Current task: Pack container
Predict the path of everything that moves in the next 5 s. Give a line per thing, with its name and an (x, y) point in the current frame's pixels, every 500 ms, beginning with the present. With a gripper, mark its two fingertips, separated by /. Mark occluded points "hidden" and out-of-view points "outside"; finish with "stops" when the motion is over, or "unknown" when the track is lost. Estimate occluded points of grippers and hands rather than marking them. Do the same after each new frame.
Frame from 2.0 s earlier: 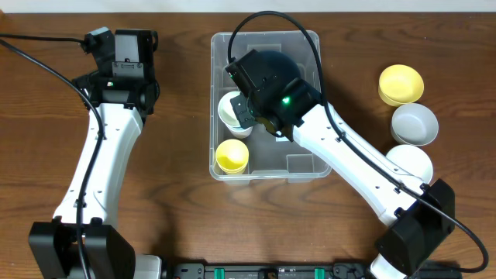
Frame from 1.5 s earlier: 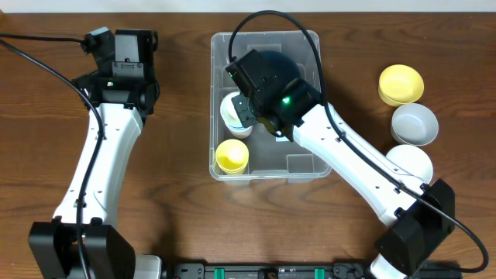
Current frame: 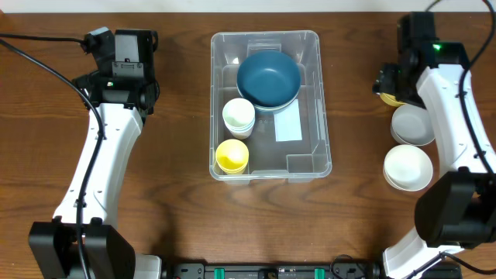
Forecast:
grey bowl: (414, 125) (414, 125) (414, 125) (411, 106) (389, 95) (305, 115) (277, 139) (271, 146) (274, 143) stops
white bowl: (408, 167) (408, 167) (408, 167) (402, 180) (398, 190) (398, 190) (398, 190) hidden (398, 190) stops
robot's right gripper: (387, 91)/(424, 103) (384, 125)/(417, 135) (394, 131)/(403, 134) (402, 132)/(402, 132) (350, 102)/(350, 102) (283, 132)/(283, 132) (268, 140)/(294, 125) (328, 128)/(361, 124) (377, 137)/(411, 148) (369, 170)/(402, 183) (366, 181)/(398, 195)

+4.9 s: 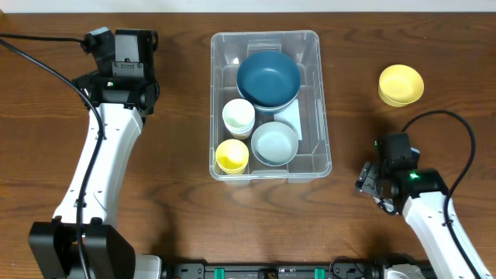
white bowl: (398, 190) hidden (399, 205) (405, 188) (418, 158) (420, 140) (405, 141) (396, 141) stops
robot's right gripper: (367, 179)/(399, 194) (364, 185)/(392, 198) (377, 192)/(377, 192) (381, 173)/(381, 173) (395, 132)/(395, 132) (387, 130)/(405, 137) (385, 131)/(408, 140) (399, 134)/(423, 146) (404, 133)/(437, 153) (406, 142)/(431, 159) (406, 144)/(424, 156)

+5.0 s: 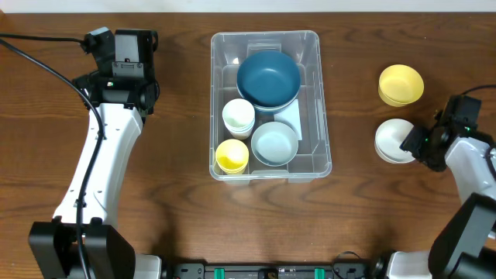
white bowl: (396, 141) (396, 141) (394, 139) (382, 124) (370, 109) (314, 115) (288, 126) (275, 142) stops
robot's right gripper: (406, 144)/(424, 156) (411, 151)/(416, 155) (413, 152)/(413, 152) (419, 139)/(419, 139) (393, 112)/(393, 112) (335, 112)/(335, 112) (309, 119)/(309, 119) (286, 125)/(307, 118) (312, 110)/(337, 105) (352, 104)/(385, 108) (359, 106)/(399, 107)

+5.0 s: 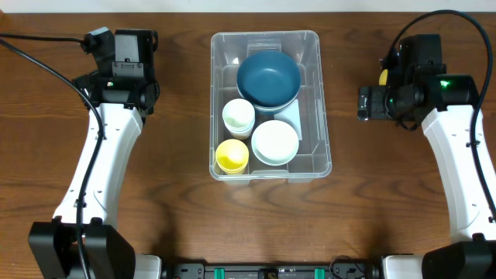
robot's right gripper: (359, 106)/(398, 107) (357, 109)/(400, 108) (357, 109)/(399, 108) (372, 109)/(383, 109) (376, 110)/(379, 110) (379, 112)/(379, 112) stops

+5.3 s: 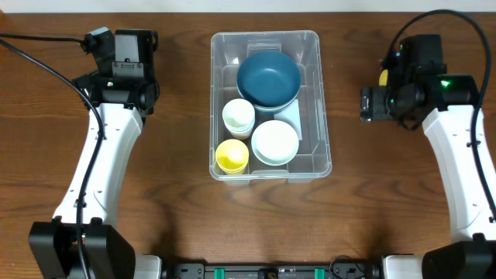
yellow bowl: (401, 85) (401, 85) (401, 85) (401, 85) (401, 85) (401, 85) (399, 85) (404, 71) (410, 55) (327, 88) (283, 122)
robot's right gripper: (363, 105)/(401, 106) (420, 88)/(454, 103) (405, 96)/(434, 112) (407, 88)/(430, 102) (408, 88)/(428, 100) (411, 90)/(423, 98) (414, 96)/(417, 98) (415, 97)/(415, 97) (434, 60)/(436, 61) (337, 75)/(340, 75) (300, 111)/(303, 110)

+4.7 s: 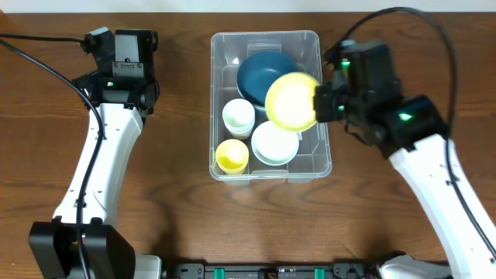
yellow bowl: (294, 102) (276, 136) (276, 138) stops
robot's right gripper: (317, 94)/(320, 94) (293, 117)/(299, 116) (281, 122)/(313, 115) (359, 71)/(404, 76) (431, 40)/(494, 51) (478, 160)/outside (455, 214)/outside (401, 165)/(454, 168) (378, 153)/(421, 156) (373, 156)/(412, 166) (378, 159)/(420, 169)

